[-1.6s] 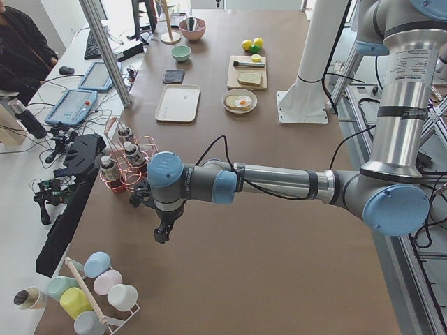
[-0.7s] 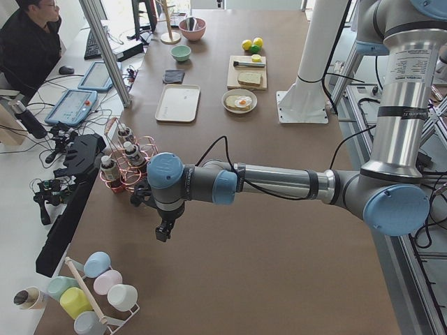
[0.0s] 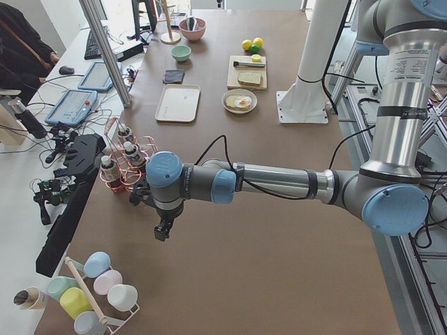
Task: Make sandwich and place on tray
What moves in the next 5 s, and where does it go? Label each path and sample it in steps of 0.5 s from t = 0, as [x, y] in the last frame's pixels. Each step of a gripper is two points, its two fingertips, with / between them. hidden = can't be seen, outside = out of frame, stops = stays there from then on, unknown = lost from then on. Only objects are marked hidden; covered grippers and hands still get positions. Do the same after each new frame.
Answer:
robot's left gripper: [167, 236]/[179, 213] [168, 238]/[180, 214] [168, 239]/[181, 215] [169, 238]/[180, 214] [168, 238]/[180, 214] [167, 236]/[179, 213] [166, 235]/[178, 212] [157, 217]/[171, 195] [150, 183]/[165, 165] [148, 167]/[166, 152] [153, 166]/[169, 152]
robot's right gripper: [220, 10]/[221, 5] [220, 10]/[221, 5] [220, 10]/[221, 5] [220, 10]/[221, 5] [220, 10]/[221, 5] [219, 10]/[221, 5] [219, 10]/[220, 4] [216, 11]/[217, 5] [211, 14]/[213, 9] [206, 25]/[207, 20] [209, 37]/[211, 33]

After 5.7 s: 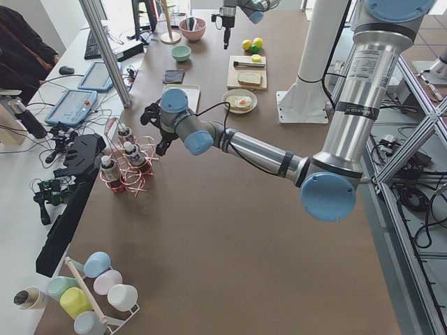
robot's right gripper: [224, 51]/[226, 48] [232, 61]/[235, 58] [242, 71]/[243, 67] [248, 75]/[249, 71] [251, 77]/[251, 73] [251, 77]/[251, 73] [251, 76]/[251, 74] [251, 77]/[251, 75] [250, 76]/[250, 76] [248, 69]/[248, 69] [243, 70]/[244, 70]

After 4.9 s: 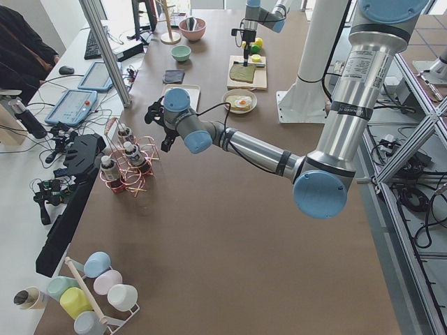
plain bread slice: [242, 73] [242, 81] [241, 89] [240, 96] stops
robot's left gripper: [168, 149]/[178, 133] [167, 151]/[177, 134] [167, 151]/[176, 135] [166, 152]/[176, 135] [166, 152]/[176, 135] [165, 152]/[175, 135] [163, 143]/[172, 126] [178, 124]/[184, 108] [199, 114]/[201, 98] [212, 113]/[214, 97] [225, 118]/[227, 103]
robot's right gripper: [245, 68]/[245, 68] [240, 78]/[240, 78] [241, 88]/[241, 87] [242, 91]/[242, 91] [242, 91]/[242, 91] [239, 90]/[240, 89] [229, 81]/[232, 79] [212, 64]/[216, 62] [207, 50]/[209, 44] [208, 34]/[208, 26] [209, 26]/[210, 20]

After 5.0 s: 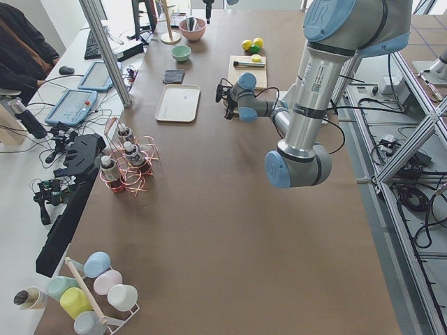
plain bread slice: [240, 98] [240, 98] [240, 98] [240, 97] [240, 97] [240, 96] [235, 91] [228, 84] [216, 81] [201, 79] [187, 83]
round white plate: [240, 101] [240, 101] [240, 101] [240, 101] [240, 100] [240, 99] [235, 94] [228, 87] [217, 83] [202, 82] [188, 85]
bread slice with fried egg: [239, 103] [239, 103] [239, 103] [239, 102] [239, 101] [239, 100] [235, 95] [228, 89] [216, 85] [202, 83] [187, 87]
robot's left gripper: [226, 118]/[228, 104] [235, 117]/[237, 106] [238, 116]/[239, 109] [238, 118]/[239, 112] [238, 116]/[238, 112] [238, 113]/[238, 112] [234, 108]/[234, 107] [231, 101]/[231, 101] [222, 96]/[222, 96] [211, 95]/[211, 94] [195, 97]/[195, 97]

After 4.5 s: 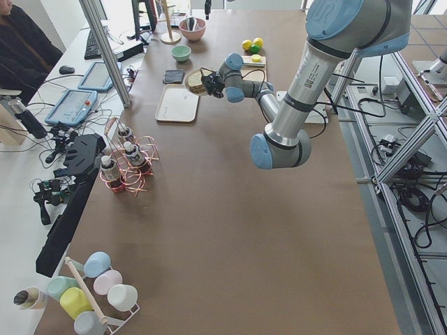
plain bread slice: [200, 79] [186, 83] [177, 88] [175, 94] stops
round white plate: [202, 82] [188, 86] [179, 91] [177, 97] stops
bread slice with fried egg: [201, 83] [187, 87] [178, 93] [176, 99] [177, 100] [178, 102] [178, 102] [178, 102] hidden hidden hidden
robot's left gripper: [211, 95]/[210, 94] [195, 97]/[195, 97] [187, 102]/[186, 102] [184, 110]/[184, 109] [184, 110]/[184, 109] [186, 112]/[182, 103] [177, 110]/[171, 96] [178, 114]/[175, 98] [169, 130]/[170, 113] [158, 147]/[161, 128] [153, 180]/[160, 160]
robot's right gripper: [208, 22]/[209, 16] [208, 22]/[210, 16] [209, 22]/[210, 16] [209, 21]/[211, 16] [209, 21]/[211, 16] [209, 21]/[211, 16] [209, 20]/[211, 15] [211, 17]/[213, 12] [211, 15]/[213, 10] stops

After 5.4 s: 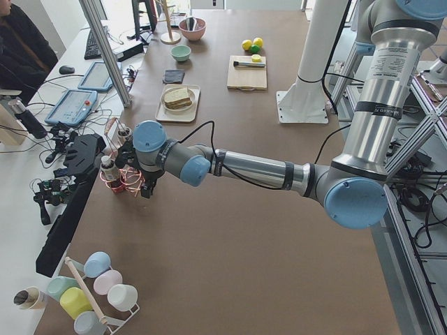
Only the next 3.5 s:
robot's left gripper: [149, 194]/[159, 172] [140, 200]/[154, 178] [155, 225]/[166, 202] [176, 247]/[184, 221] stops
robot's right gripper: [216, 8]/[216, 2] [228, 7]/[228, 2] [228, 5]/outside [224, 3]/outside stops

